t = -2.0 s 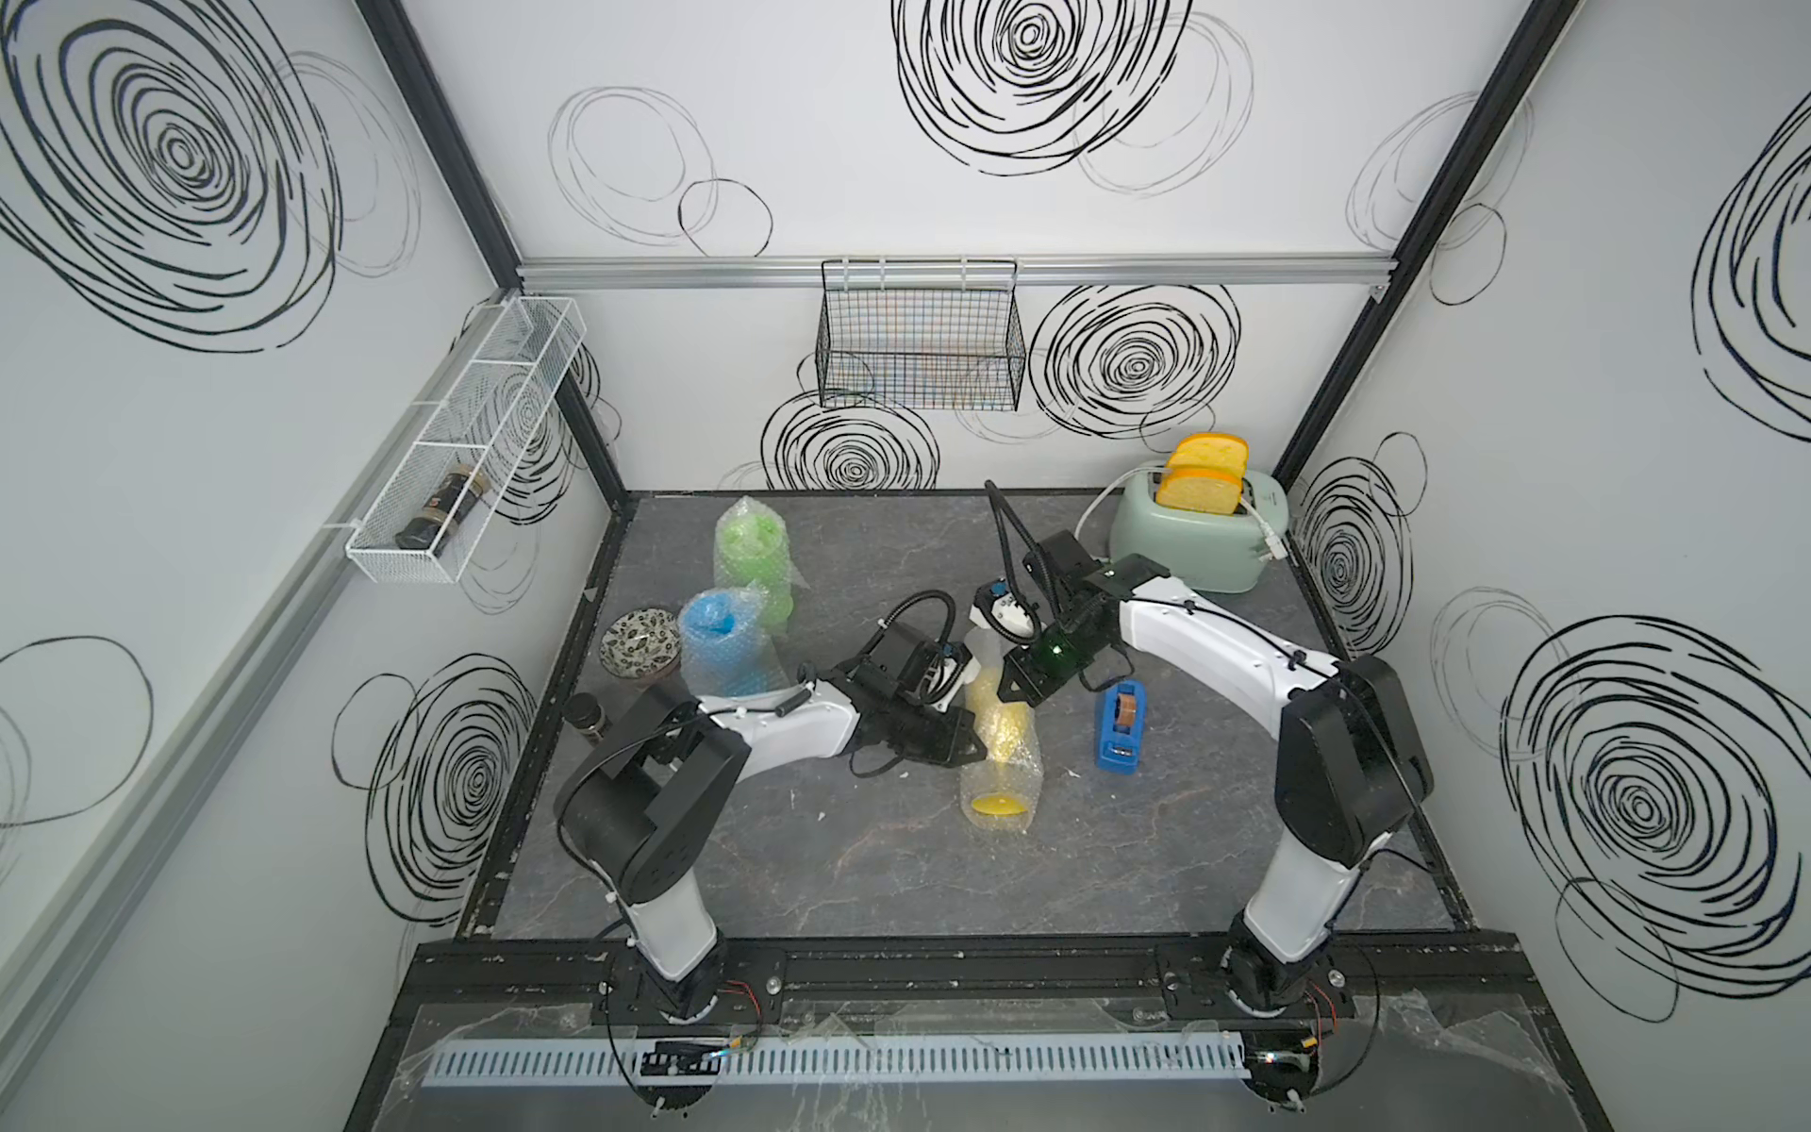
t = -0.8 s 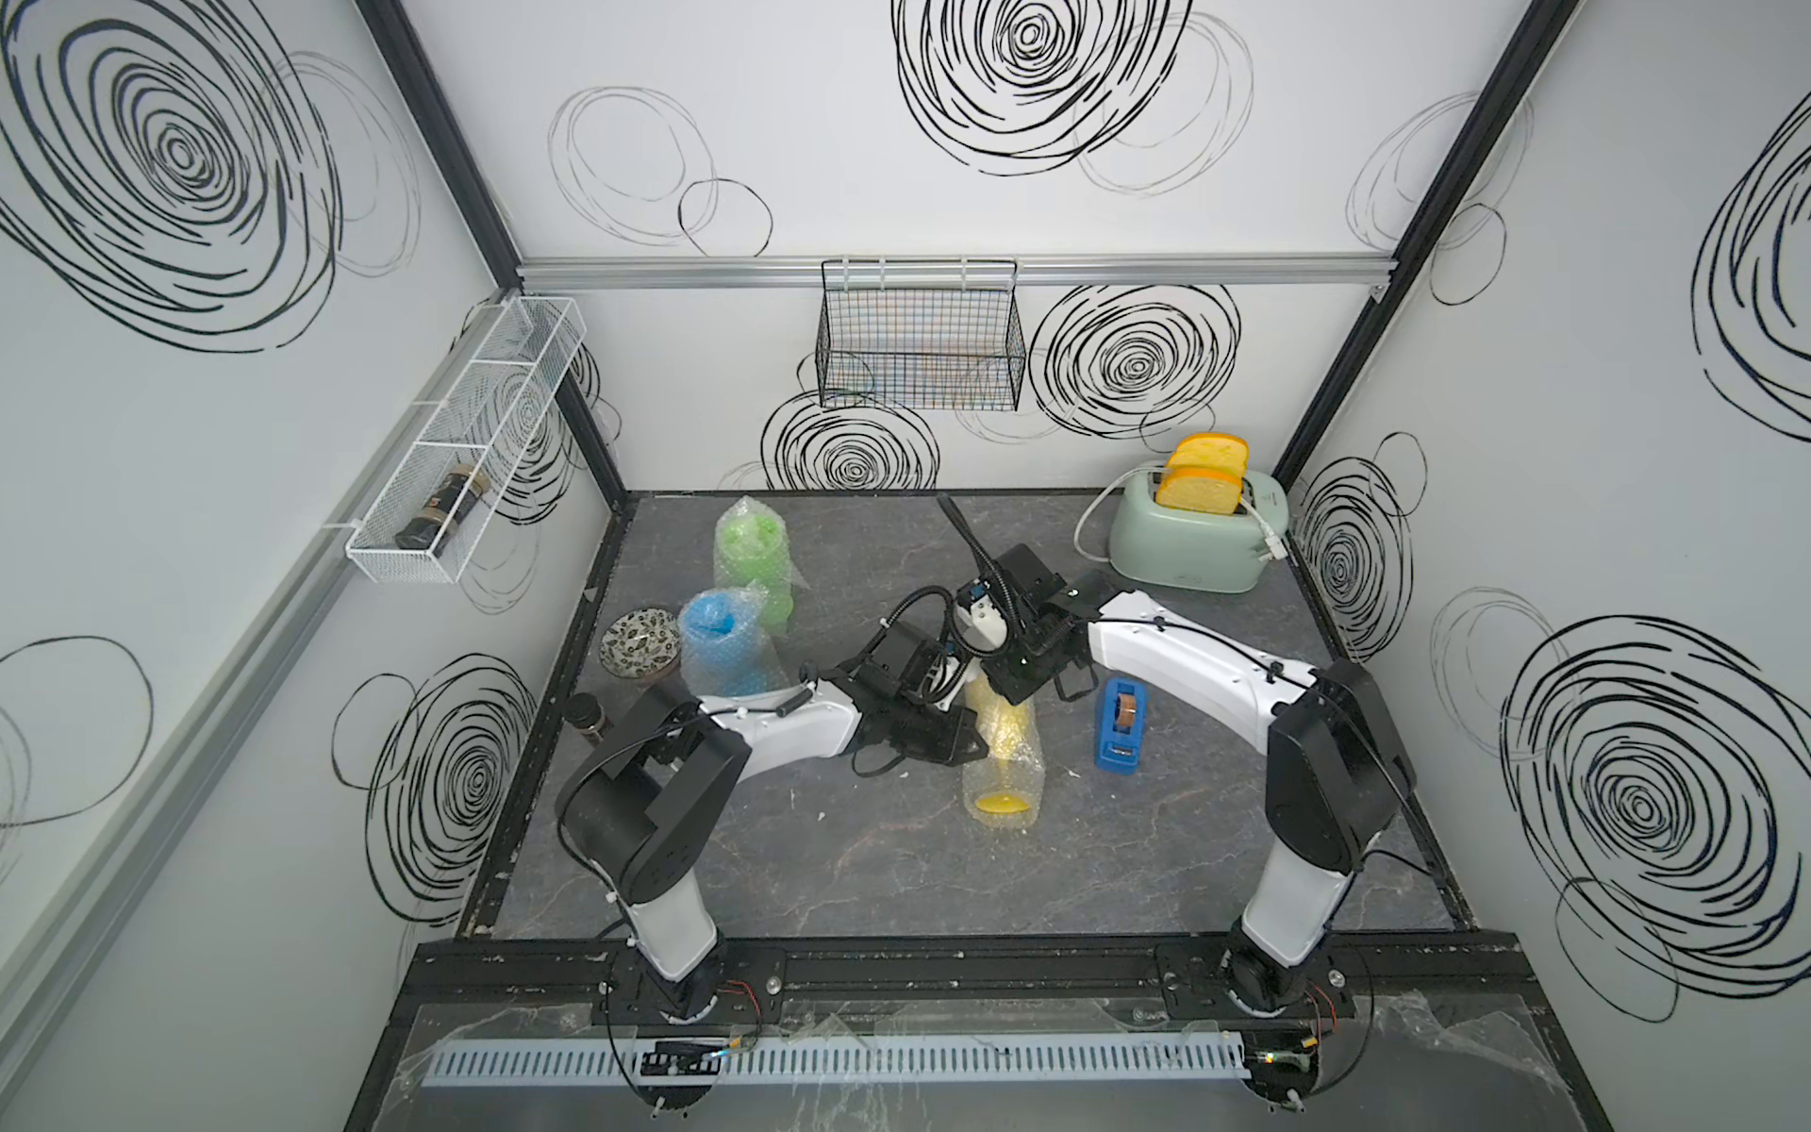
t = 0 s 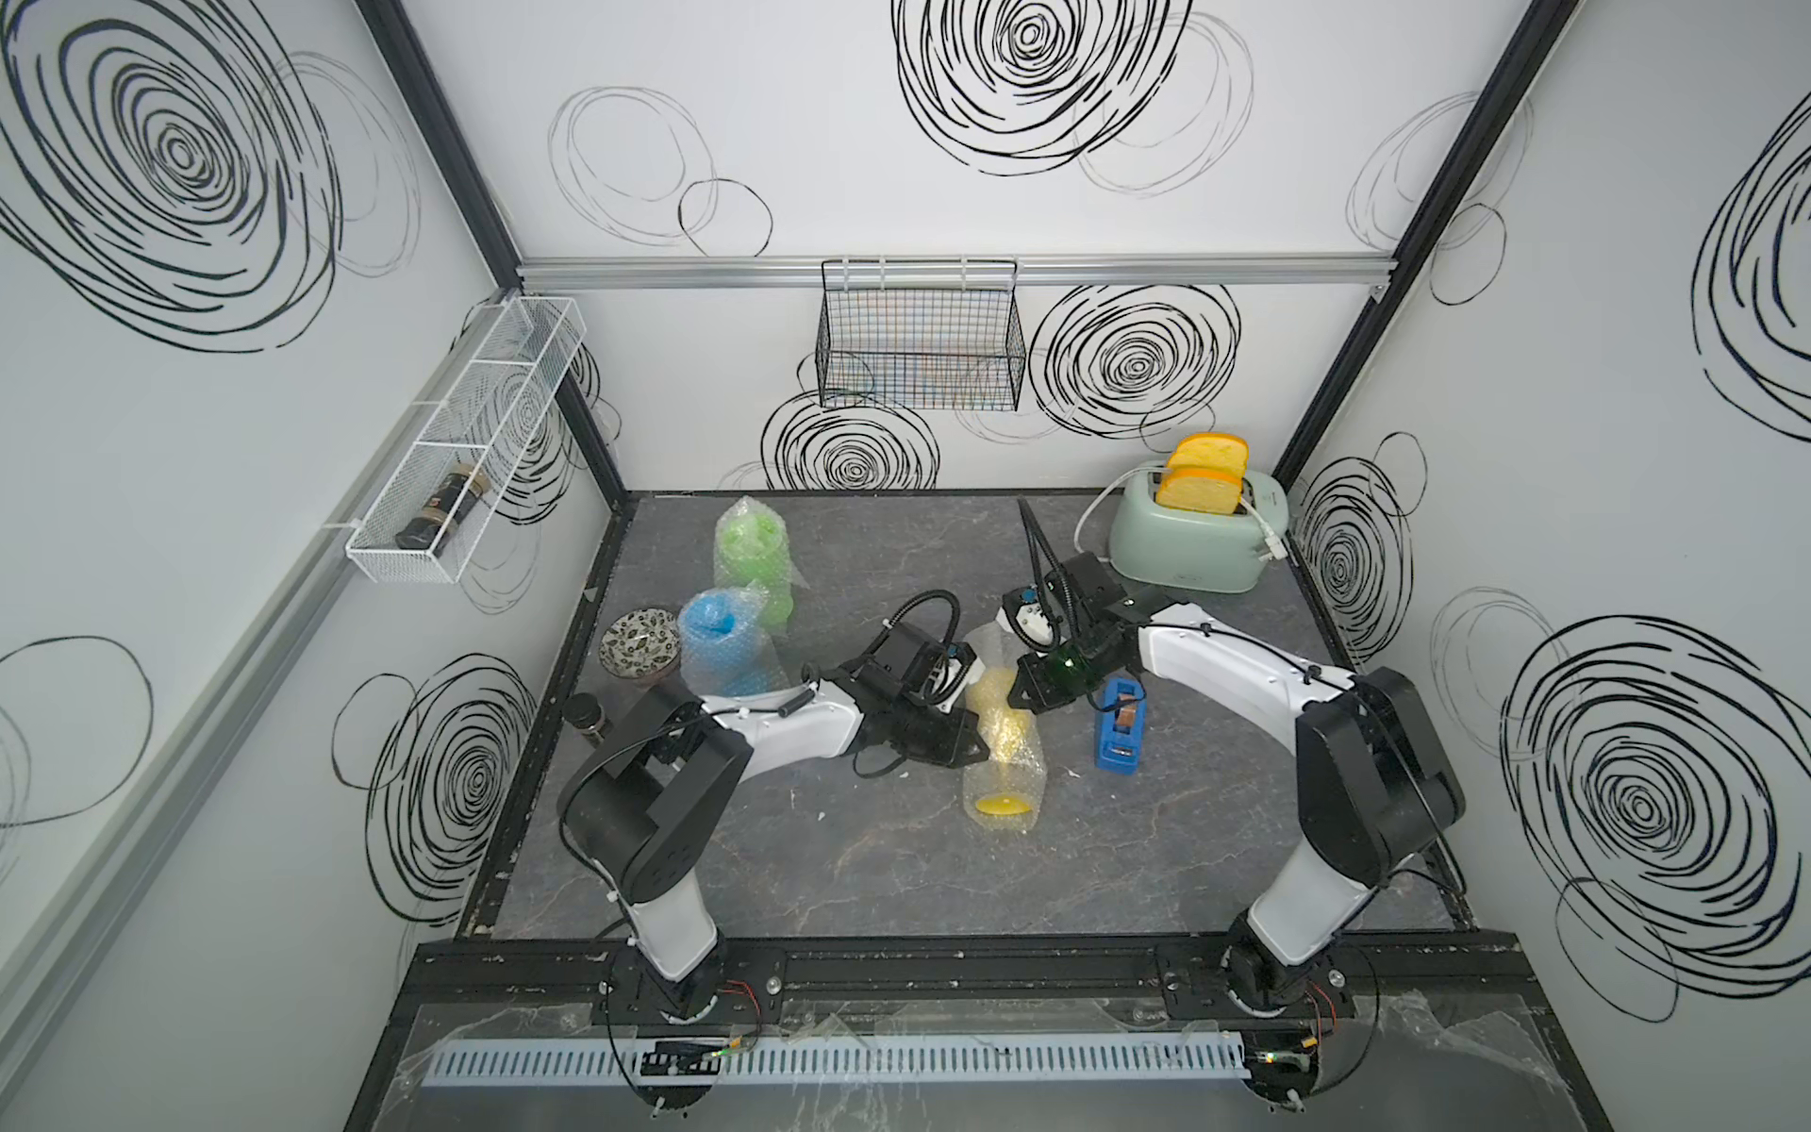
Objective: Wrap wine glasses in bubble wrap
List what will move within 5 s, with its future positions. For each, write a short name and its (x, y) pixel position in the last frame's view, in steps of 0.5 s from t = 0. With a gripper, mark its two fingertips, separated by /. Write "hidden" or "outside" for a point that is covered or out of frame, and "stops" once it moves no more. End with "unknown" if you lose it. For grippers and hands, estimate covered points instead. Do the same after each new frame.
yellow plastic wine glass: (999, 741) (1002, 741) (1005, 741) (1005, 736) (1005, 731) (999, 711) (987, 663) (982, 669) (984, 678) (978, 691) (973, 705)
clear bubble wrap sheet: (999, 724) (1002, 724) (1005, 724) (1005, 721) (1005, 717) (1000, 698) (990, 659) (985, 658) (989, 672) (980, 683) (971, 703)
robot's left gripper: (988, 754)/(989, 754) (989, 754)/(990, 754) (983, 751)/(995, 753) (947, 700)/(980, 702) (951, 720)/(979, 713) (966, 698)/(990, 695) (909, 613)/(939, 625) (926, 620)/(951, 626) (945, 651)/(948, 651) (935, 654)/(936, 654) (938, 665)/(940, 666)
robot's right gripper: (1012, 702)/(1013, 702) (1010, 689)/(1012, 689) (1000, 680)/(1016, 680) (1004, 704)/(1048, 725) (982, 698)/(1021, 719) (983, 676)/(1011, 689) (981, 668)/(1003, 645) (980, 678)/(1002, 635) (975, 690)/(997, 643) (974, 713)/(1003, 658) (986, 629)/(1015, 622)

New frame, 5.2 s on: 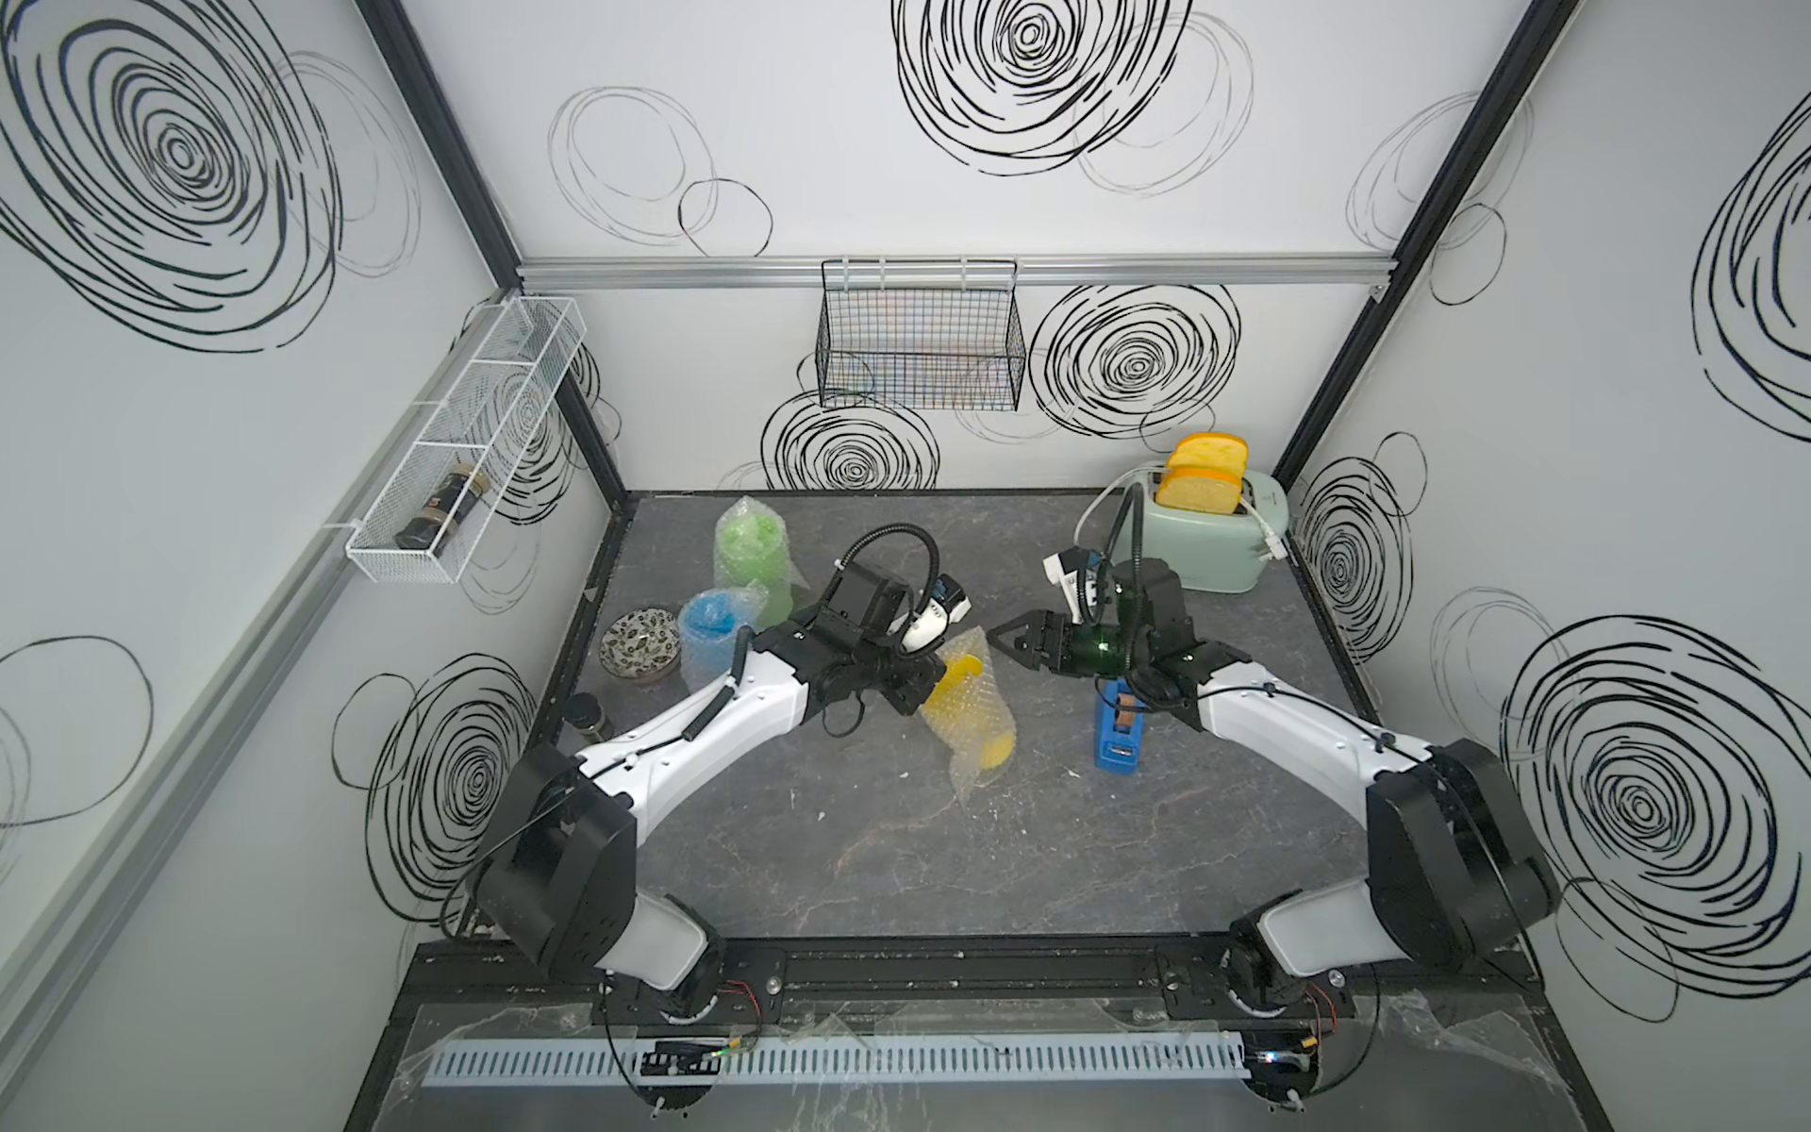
yellow plastic wine glass: (971, 710) (979, 713) (969, 718) (941, 731) (937, 731) (934, 730) (932, 728) (943, 725) (944, 724) (934, 723) (901, 715)
clear bubble wrap sheet: (968, 710) (976, 716) (967, 723) (941, 734) (938, 734) (936, 731) (934, 728) (944, 727) (944, 727) (935, 726) (899, 718)
robot's left gripper: (943, 668)/(944, 669) (959, 666)/(960, 668) (958, 665)/(959, 666) (956, 639)/(983, 669) (932, 620)/(967, 643) (919, 629)/(949, 640) (926, 671)/(938, 677) (926, 676)/(930, 679) (927, 674)/(930, 676) (915, 673)/(918, 674) (918, 654)/(922, 656)
robot's right gripper: (986, 639)/(1014, 646) (989, 668)/(1013, 674) (989, 665)/(996, 666) (987, 685)/(995, 686) (985, 684)/(990, 684) (965, 669)/(969, 667) (952, 676)/(958, 673) (973, 651)/(1004, 649) (949, 685)/(979, 688) (939, 686)/(957, 687) (940, 694)/(950, 694)

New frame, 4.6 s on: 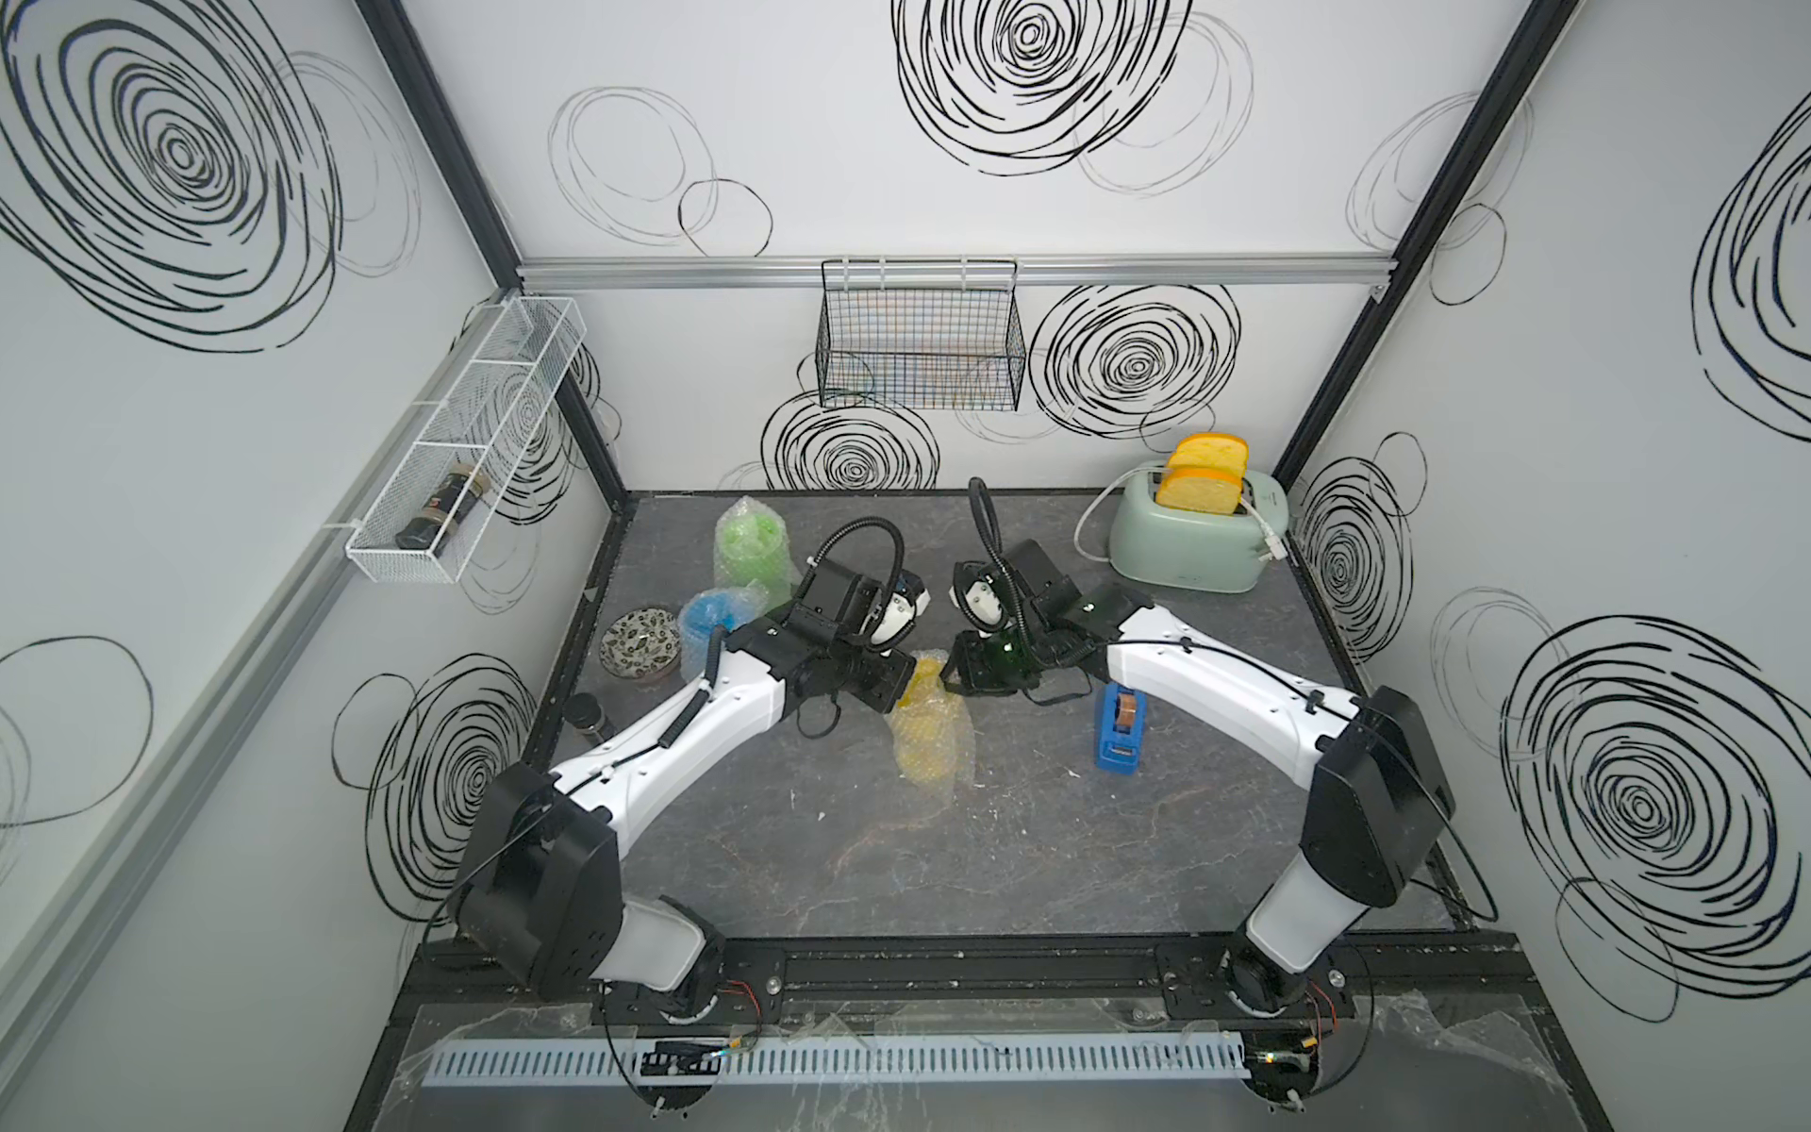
yellow plastic wine glass: (928, 722) (894, 713) (886, 699) (877, 664) (874, 641) stops
clear bubble wrap sheet: (931, 724) (891, 716) (886, 699) (877, 665) (874, 643) stops
robot's left gripper: (913, 672)/(915, 673) (918, 651)/(923, 654) (893, 627)/(894, 628) (804, 589)/(835, 591) (793, 565)/(843, 577) (814, 596)/(866, 611) (848, 567)/(899, 573) (863, 586)/(913, 591) (867, 597)/(912, 600) stops
robot's right gripper: (940, 684)/(954, 683) (940, 692)/(948, 691) (939, 661)/(970, 659) (1020, 634)/(1053, 633) (1022, 642)/(1056, 638) (1017, 641)/(1043, 642) (962, 640)/(968, 644) (921, 626)/(926, 629) (910, 623)/(915, 627) (904, 630)/(909, 633) (939, 602)/(940, 602)

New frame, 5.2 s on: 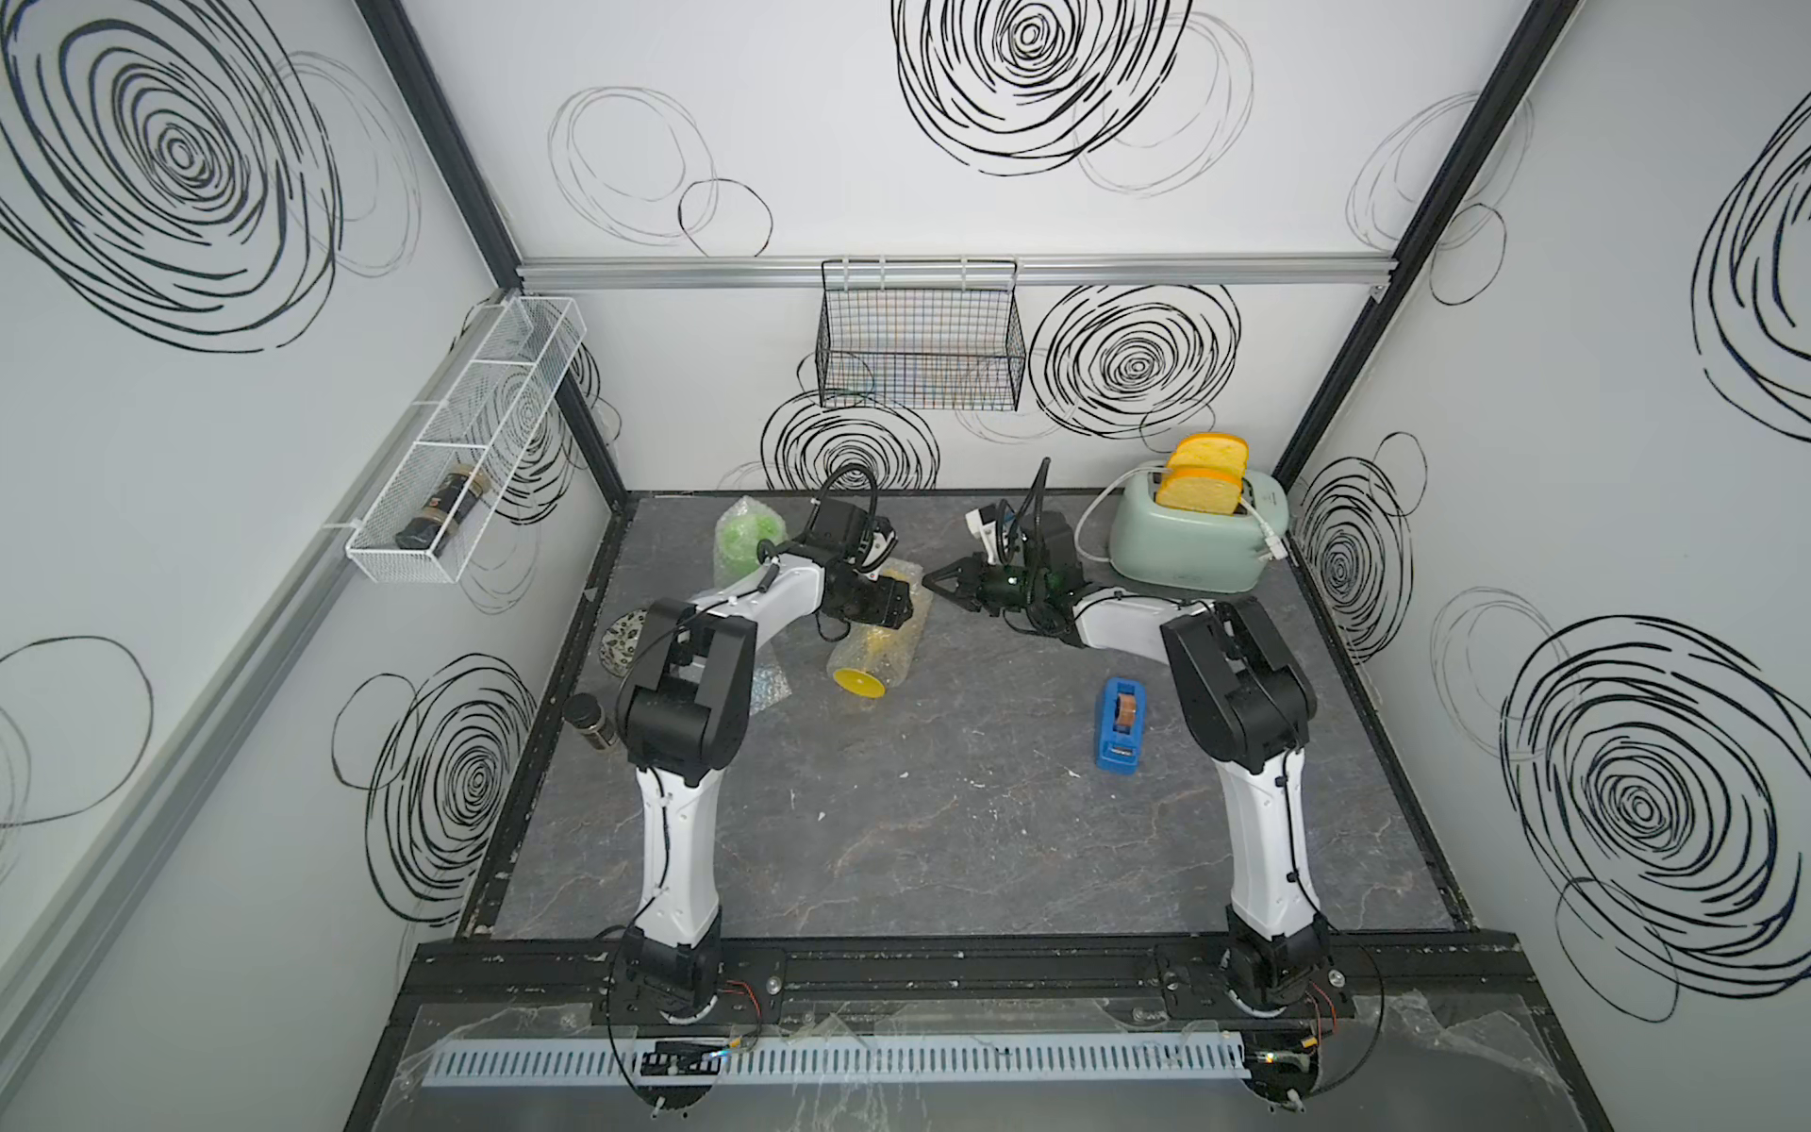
yellow plastic wine glass: (877, 640) (874, 640) (874, 640) (874, 642) (874, 642) (874, 644) (876, 630) (892, 640) (917, 674) stops
clear bubble wrap sheet: (883, 631) (880, 631) (880, 631) (880, 634) (877, 634) (879, 636) (880, 627) (896, 637) (923, 665) stops
robot's left gripper: (870, 604)/(909, 611) (870, 604)/(908, 611) (870, 604)/(908, 612) (870, 606)/(908, 613) (869, 607)/(907, 614) (870, 607)/(908, 614) (877, 615)/(913, 621) (880, 608)/(909, 636) (907, 637)/(933, 674) (899, 635)/(925, 670) (896, 621)/(929, 674)
robot's right gripper: (924, 580)/(925, 580) (914, 602)/(915, 603) (927, 619)/(929, 621) (907, 590)/(908, 592) (907, 601)/(909, 602) (914, 620)/(916, 622) (954, 605)/(959, 609) (967, 583)/(976, 590) (958, 544)/(978, 555) (943, 618)/(968, 624) (956, 616)/(961, 617)

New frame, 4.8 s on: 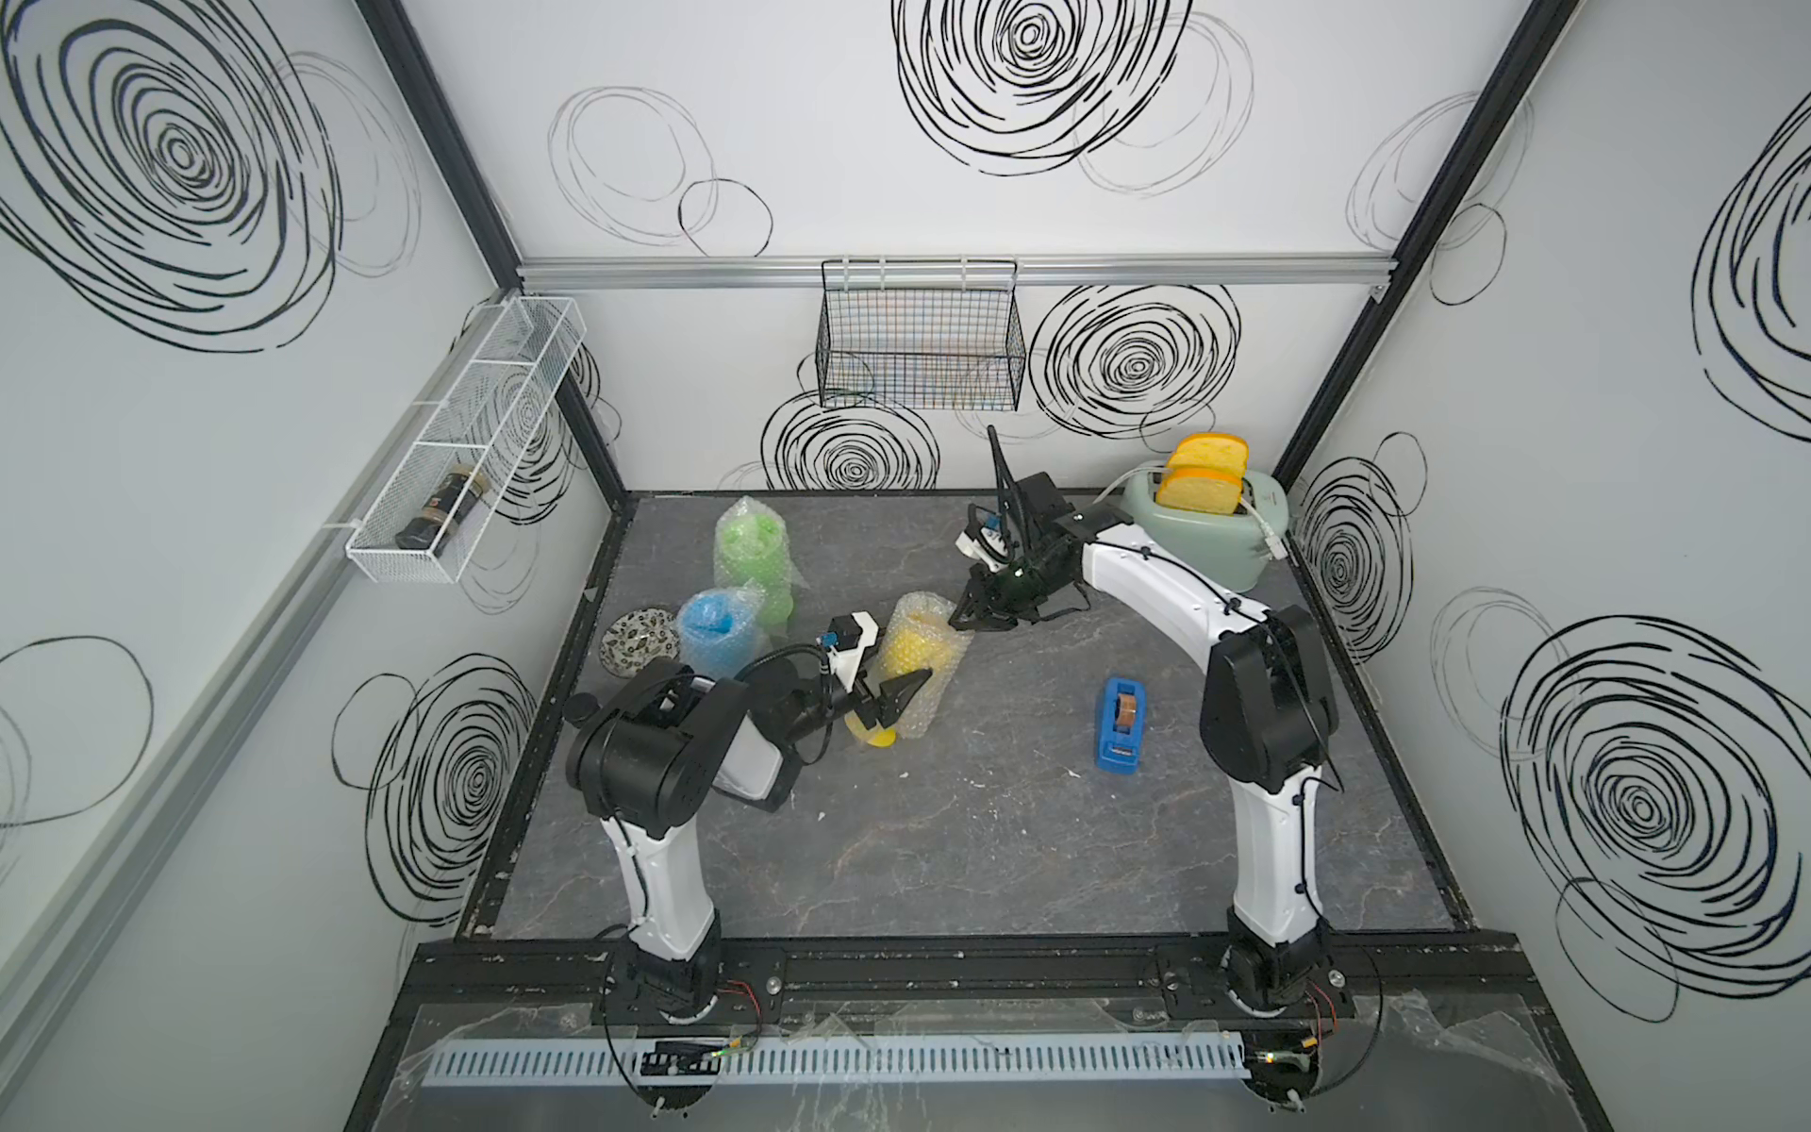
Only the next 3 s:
yellow plastic wine glass: (908, 676) (920, 654) (883, 676) (874, 682) stops
clear bubble wrap sheet: (914, 668) (923, 642) (883, 668) (874, 677) (865, 686) stops
robot's left gripper: (900, 634)/(928, 675) (862, 590)/(901, 653) (741, 530)/(799, 555) (712, 553)/(774, 562) (704, 581)/(771, 594) (695, 638)/(764, 654) (709, 634)/(776, 650)
robot's right gripper: (953, 624)/(958, 625) (955, 592)/(961, 592) (914, 616)/(923, 613) (870, 638)/(898, 629) (949, 564)/(1012, 548) (1166, 634)/(1242, 637) (1178, 636)/(1254, 640)

